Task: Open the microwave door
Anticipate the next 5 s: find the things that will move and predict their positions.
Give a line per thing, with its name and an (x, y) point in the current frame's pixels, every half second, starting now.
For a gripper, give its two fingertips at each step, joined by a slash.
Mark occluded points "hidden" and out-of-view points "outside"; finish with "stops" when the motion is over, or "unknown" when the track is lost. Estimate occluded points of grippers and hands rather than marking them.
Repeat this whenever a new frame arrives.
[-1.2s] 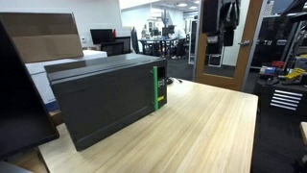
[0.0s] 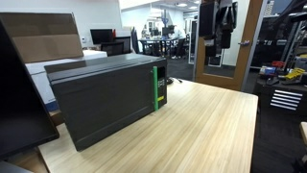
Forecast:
black microwave door with green handle: (113, 101) (113, 101) (113, 101) (113, 101) (113, 101) (113, 101) (113, 101) (113, 102) (113, 104) (115, 109) (117, 117)
black robot gripper: (209, 46)/(225, 48) (193, 58)/(208, 55) (178, 70)/(191, 61) (167, 77)/(179, 68) (161, 80)/(169, 75) (157, 81)/(163, 77) (155, 80)/(160, 78) (153, 80)/(156, 79) (157, 83)/(160, 82) (168, 97)/(171, 95) (172, 117)/(182, 103)

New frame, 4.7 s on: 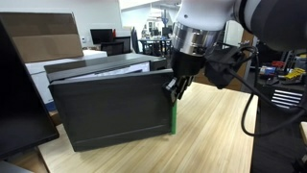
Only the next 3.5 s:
black microwave door with green handle: (116, 111) (118, 120) (118, 119) (117, 119) (112, 129) (107, 138) (98, 143) (97, 143)
black robot gripper: (172, 103)/(176, 100) (170, 118)/(185, 100) (153, 62)/(178, 57) (153, 77)/(175, 68) (146, 97)/(161, 88) (139, 116)/(147, 108) (130, 120)/(137, 111) (150, 92)/(156, 87)

